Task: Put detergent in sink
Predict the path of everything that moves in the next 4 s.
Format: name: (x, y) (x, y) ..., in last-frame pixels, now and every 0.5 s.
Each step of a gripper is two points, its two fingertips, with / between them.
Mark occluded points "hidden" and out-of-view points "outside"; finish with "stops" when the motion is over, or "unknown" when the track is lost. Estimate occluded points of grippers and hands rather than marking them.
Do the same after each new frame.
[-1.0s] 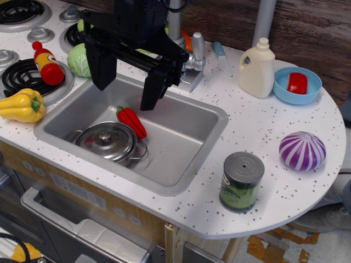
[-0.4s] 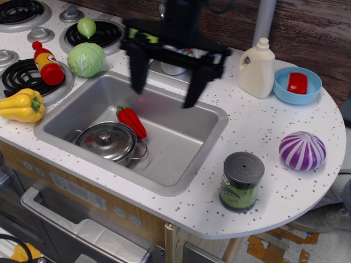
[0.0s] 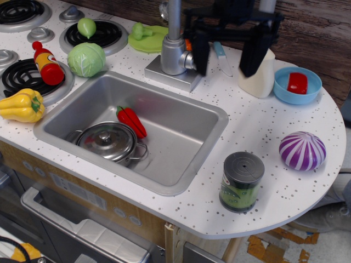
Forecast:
cream detergent bottle: (257, 70) (257, 70) (257, 70) (257, 70) (257, 70) (254, 75) (226, 80) (188, 115) (176, 152)
black robot gripper: (202, 75)/(247, 77) (258, 30)/(297, 25) (278, 32)/(314, 25) (262, 57)/(294, 48) (247, 60)/(277, 52) (246, 67)/(271, 60) (219, 69)/(244, 66) (179, 106)/(205, 104) (162, 125)/(197, 125)

